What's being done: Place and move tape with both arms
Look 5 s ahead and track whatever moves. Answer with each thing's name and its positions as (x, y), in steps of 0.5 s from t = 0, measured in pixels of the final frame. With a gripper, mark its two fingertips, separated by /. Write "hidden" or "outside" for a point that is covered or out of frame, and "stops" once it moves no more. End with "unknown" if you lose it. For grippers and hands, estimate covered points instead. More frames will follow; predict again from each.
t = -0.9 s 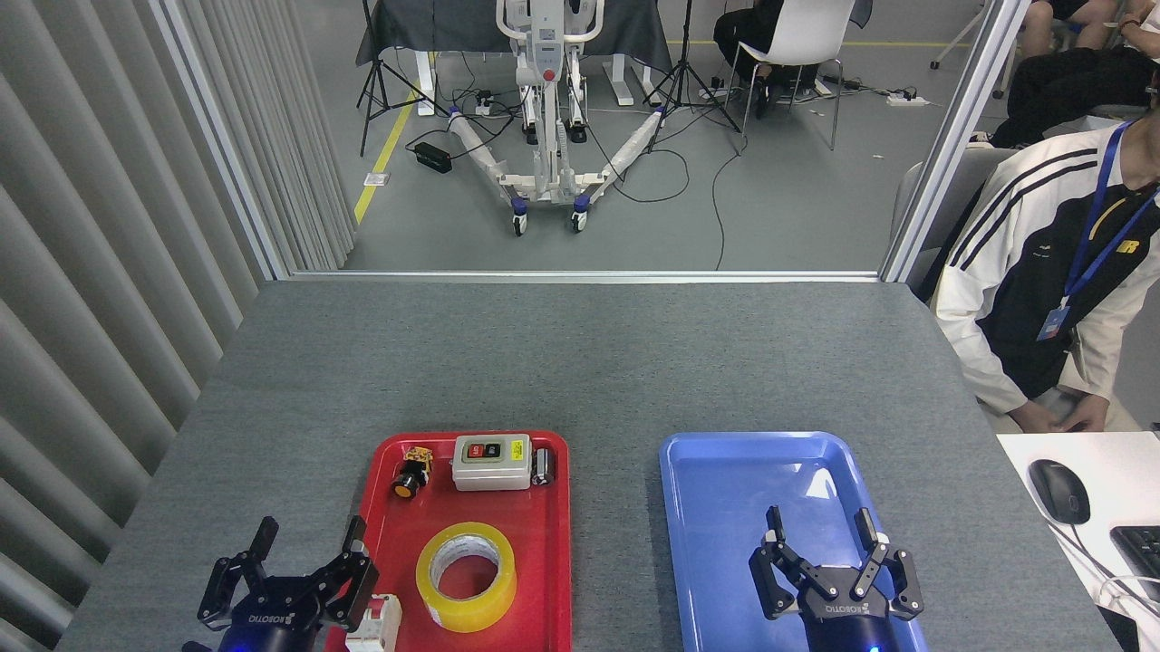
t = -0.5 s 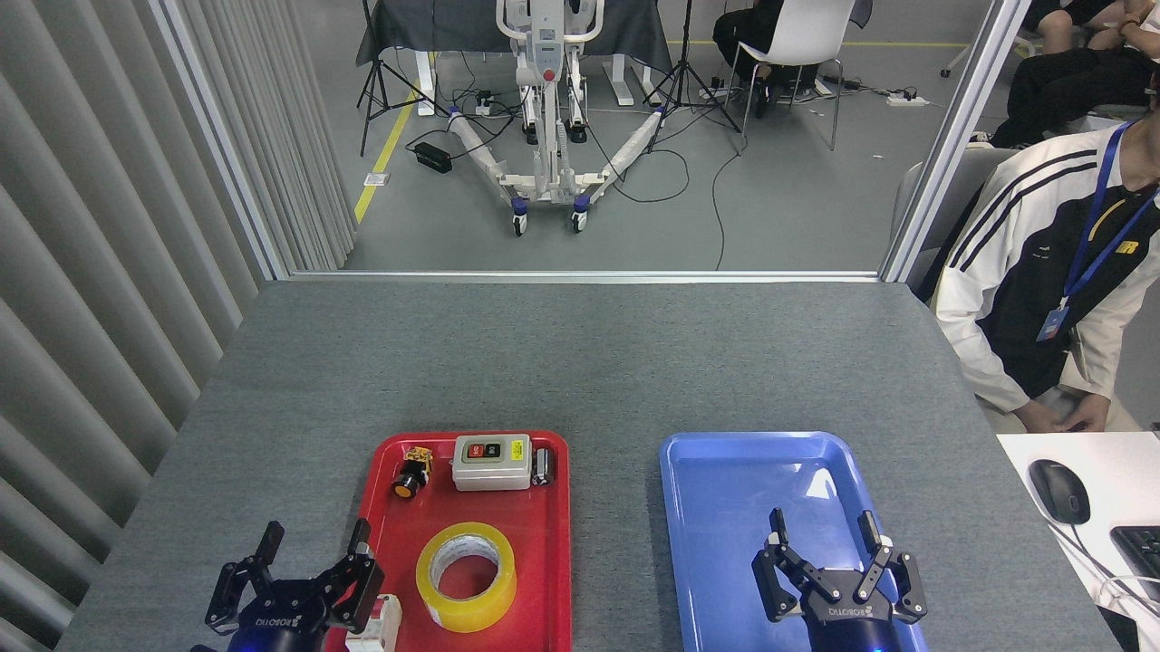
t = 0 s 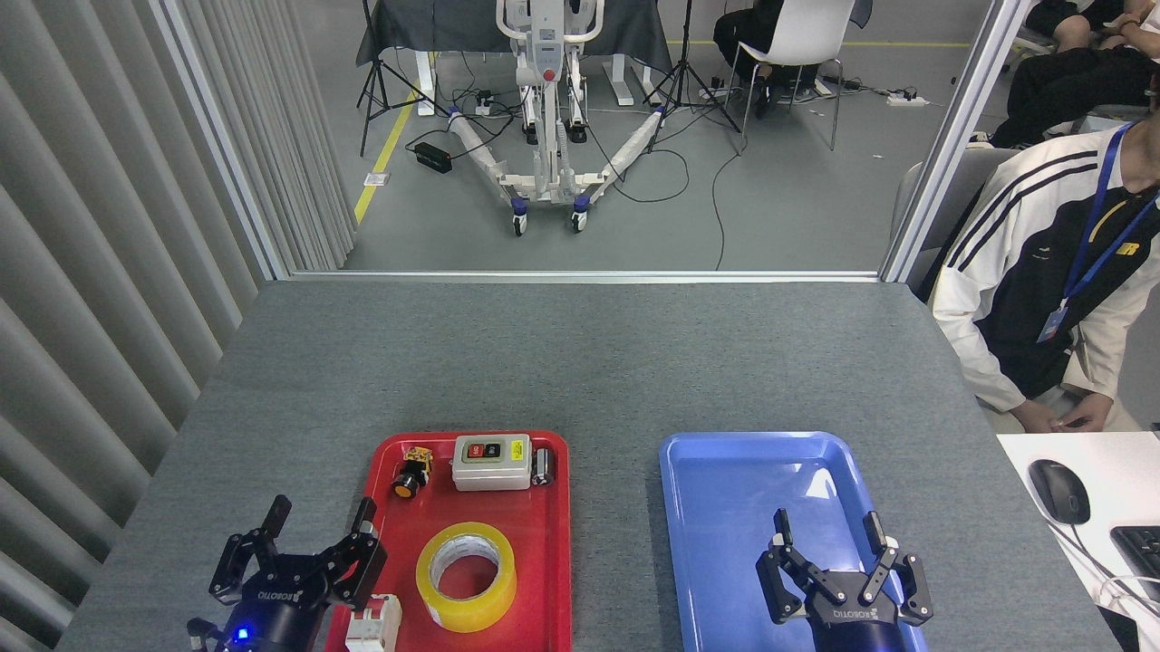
yellow tape roll: (466, 576) (466, 576) (466, 576) (466, 576) (468, 565) (583, 517) (640, 513) (673, 535) (692, 564) (733, 552) (807, 543)
robot's left gripper: (286, 497)/(365, 498) (351, 495)/(420, 502) (396, 516)/(448, 536) (404, 531)/(443, 551) (426, 552)/(426, 552) (560, 485)/(560, 485) (616, 480)/(616, 480) (645, 505)/(645, 505) (652, 514)/(673, 538) (526, 464)/(575, 468) (362, 487)/(440, 508)
robot's right gripper: (865, 512)/(782, 511) (865, 512)/(781, 511) (855, 517)/(771, 518) (853, 520)/(769, 522) (849, 518)/(765, 522) (845, 519)/(762, 524) (825, 527)/(750, 557) (723, 555)/(673, 619) (657, 592)/(654, 597) (676, 580)/(676, 580) (779, 534)/(779, 534)

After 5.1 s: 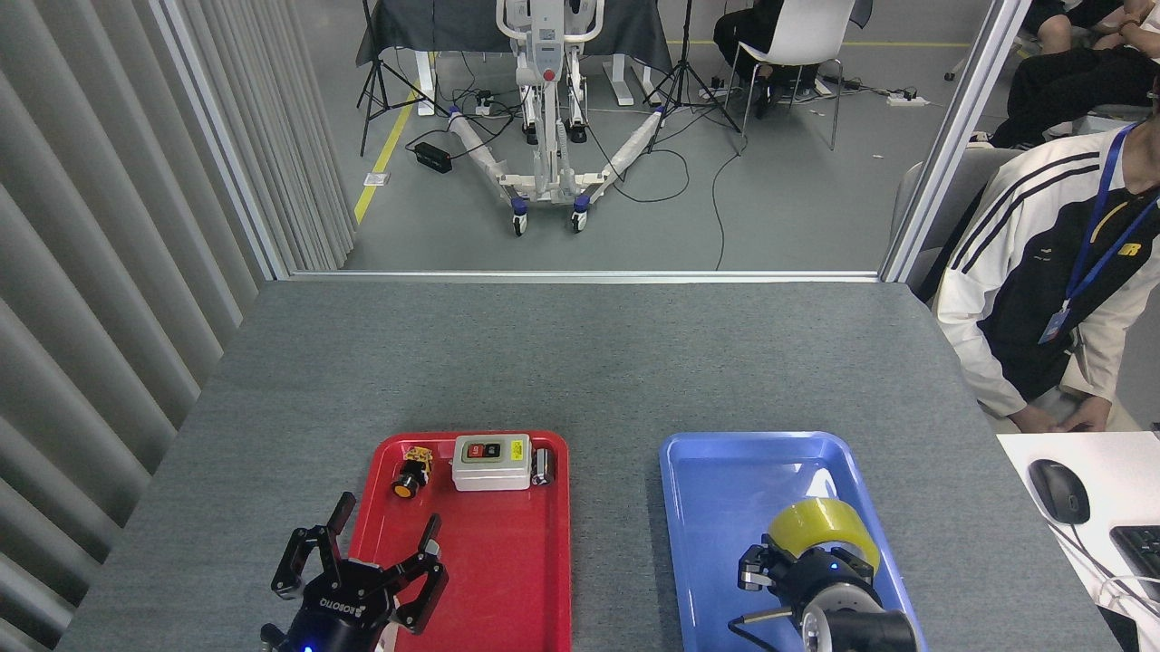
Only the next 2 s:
yellow tape roll: (823, 545) (805, 567) (801, 554) stops
robot's left gripper: (354, 490)/(433, 509) (331, 513)/(407, 517) (327, 499)/(405, 505) (316, 492)/(396, 497) (297, 501)/(377, 504)
robot's right gripper: (781, 540)/(777, 540) (817, 570)/(739, 557) (835, 518)/(757, 505) (869, 476)/(785, 474) (869, 485)/(785, 484)

